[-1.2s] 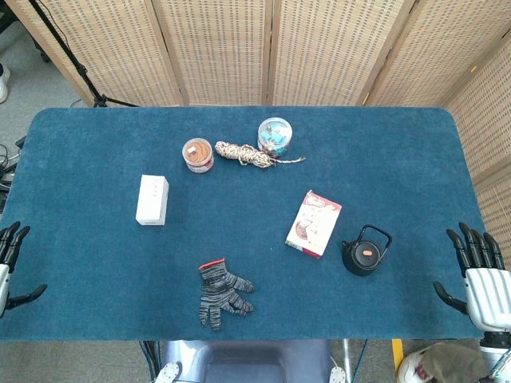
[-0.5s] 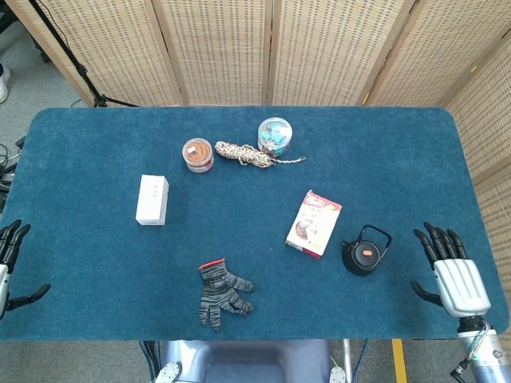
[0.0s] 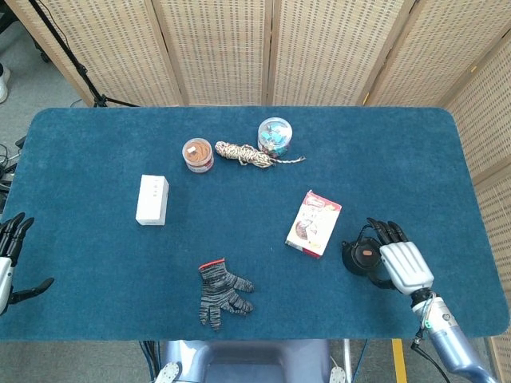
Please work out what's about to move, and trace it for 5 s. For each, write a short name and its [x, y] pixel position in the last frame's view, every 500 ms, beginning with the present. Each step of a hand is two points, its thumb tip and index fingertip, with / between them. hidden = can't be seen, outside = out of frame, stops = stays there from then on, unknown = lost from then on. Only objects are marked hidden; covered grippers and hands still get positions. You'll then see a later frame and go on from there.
right robot hand: [370, 274]/[368, 219] [360, 263]/[357, 218] [363, 260]/[361, 217] [365, 257]/[364, 216] [370, 256]/[369, 214] [371, 255]/[372, 214] [371, 255]/[372, 213] [370, 256]/[372, 214] [370, 256]/[374, 213] [371, 256]/[376, 211] [364, 253]/[366, 207]

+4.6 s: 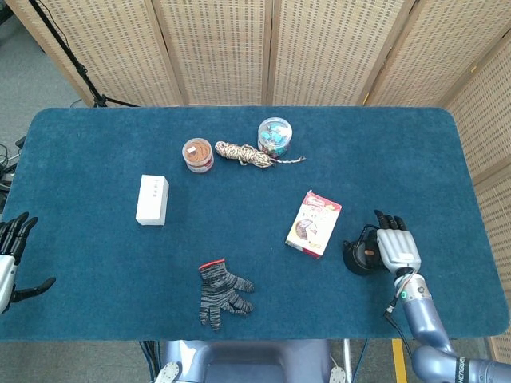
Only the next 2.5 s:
black teapot lid: [368, 254] [359, 252] [323, 270] [321, 275] [319, 280] [319, 280]
right robot hand: [371, 255]/[376, 211] [362, 252]/[364, 206] [322, 259]/[319, 224] [321, 254]/[321, 224] [331, 254]/[331, 222] [374, 273]/[369, 219]

